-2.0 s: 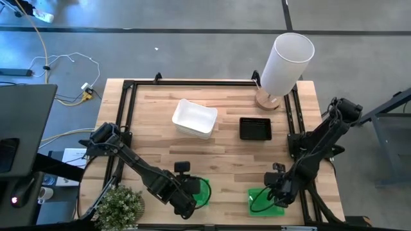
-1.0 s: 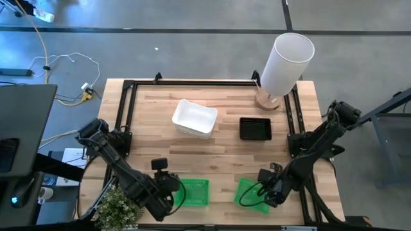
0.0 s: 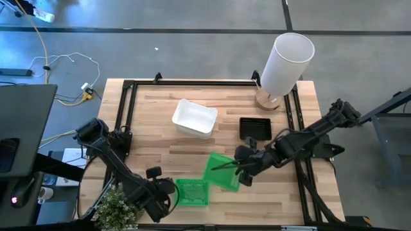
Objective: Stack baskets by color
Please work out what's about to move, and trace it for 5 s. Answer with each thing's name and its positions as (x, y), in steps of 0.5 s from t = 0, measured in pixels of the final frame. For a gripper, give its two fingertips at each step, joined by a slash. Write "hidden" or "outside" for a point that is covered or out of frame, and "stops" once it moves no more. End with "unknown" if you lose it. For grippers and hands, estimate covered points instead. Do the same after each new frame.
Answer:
green plastic basket: (192, 192) (194, 193) (200, 193) (205, 193) (207, 193) (209, 192) stops
green plastic basket: (223, 171) (222, 169) (222, 169) (222, 173) (219, 180) (216, 184) (215, 186) (214, 188) (213, 191) stops
robot's left gripper: (166, 187)/(166, 192) (171, 186)/(172, 190) (181, 185)/(182, 189) (187, 186)/(188, 190) (190, 187)/(190, 191) (181, 178)/(182, 182) (178, 167)/(179, 171) stops
robot's right gripper: (233, 164)/(233, 164) (232, 160)/(232, 160) (232, 161)/(232, 161) (232, 164)/(232, 164) (229, 169)/(229, 169) (225, 176)/(225, 176) (221, 177)/(221, 177) (221, 181)/(221, 181) (221, 182)/(221, 182) (220, 180)/(220, 180) (220, 180)/(219, 177)

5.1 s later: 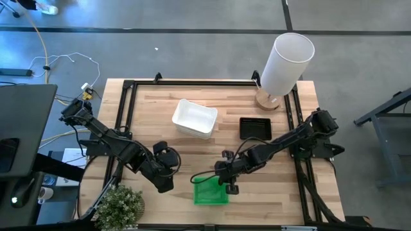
green plastic basket: (211, 191) (211, 191) (211, 191) (211, 191) (211, 191) (211, 191) (211, 191) (211, 191) (211, 191) (209, 180) (208, 170)
green plastic basket: (211, 191) (211, 191) (211, 191) (211, 191) (211, 191) (211, 191) (211, 191) (211, 191) (211, 191) (209, 180) (208, 170)
robot's left gripper: (177, 166)/(178, 170) (179, 160)/(179, 164) (183, 136)/(184, 140) (183, 121)/(184, 125) (185, 130)/(184, 134) (181, 154)/(181, 158) (177, 164)/(177, 168) stops
robot's right gripper: (220, 180)/(219, 176) (219, 175)/(218, 170) (217, 161)/(218, 156) (225, 152)/(226, 147) (231, 155)/(231, 150) (227, 169)/(227, 164) (219, 178)/(218, 173) (218, 181)/(217, 177) (217, 179)/(217, 174) (214, 168)/(214, 163) (213, 159)/(214, 154)

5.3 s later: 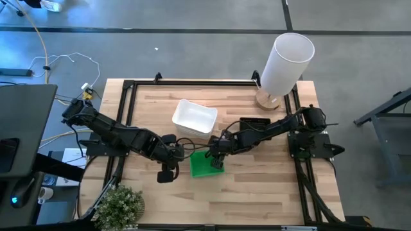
robot's left gripper: (178, 161)/(178, 165) (178, 161)/(178, 165) (178, 161)/(178, 165) (178, 161)/(178, 165) (178, 161)/(177, 165) (178, 162)/(178, 166) (175, 166)/(174, 170) (167, 158)/(166, 162) (162, 155)/(160, 159) (159, 152)/(157, 156) (160, 151)/(158, 155)
robot's right gripper: (212, 153)/(213, 149) (212, 150)/(214, 146) (204, 143)/(205, 139) (204, 139)/(205, 135) (208, 130)/(209, 126) (215, 135)/(217, 130) (223, 144)/(223, 138) (237, 148)/(237, 143) (252, 143)/(252, 138) (265, 139)/(264, 135) (261, 144)/(260, 140)

